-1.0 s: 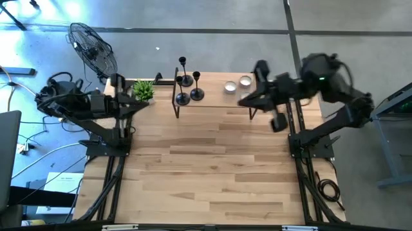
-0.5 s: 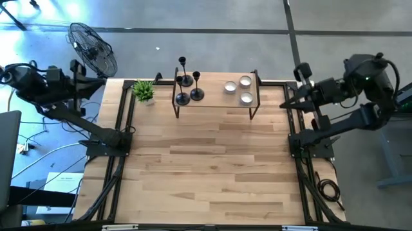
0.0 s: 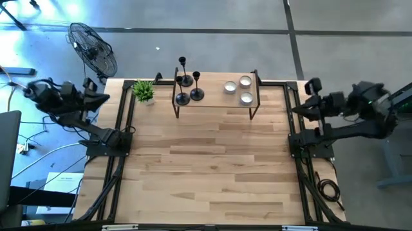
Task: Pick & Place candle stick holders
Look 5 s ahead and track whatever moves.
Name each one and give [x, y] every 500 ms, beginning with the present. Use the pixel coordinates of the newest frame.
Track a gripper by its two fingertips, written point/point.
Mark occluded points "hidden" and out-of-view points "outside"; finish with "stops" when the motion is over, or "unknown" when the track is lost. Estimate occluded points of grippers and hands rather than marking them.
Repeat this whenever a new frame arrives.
robot's left gripper: [112, 96]/[112, 96] [130, 115]/[130, 115] [145, 130]/[145, 130] [156, 132]/[156, 132] [161, 139]/[161, 139] [162, 133]/[162, 133] [163, 128]/[163, 128] [163, 129]/[163, 129] [163, 126]/[163, 126] stops
robot's right gripper: [289, 110]/[289, 110] [284, 117]/[284, 117] [271, 121]/[271, 121] [264, 123]/[264, 123] [263, 121]/[263, 121] [262, 117]/[262, 117] [261, 116]/[261, 116] [259, 116]/[259, 116] [257, 120]/[257, 120] stops

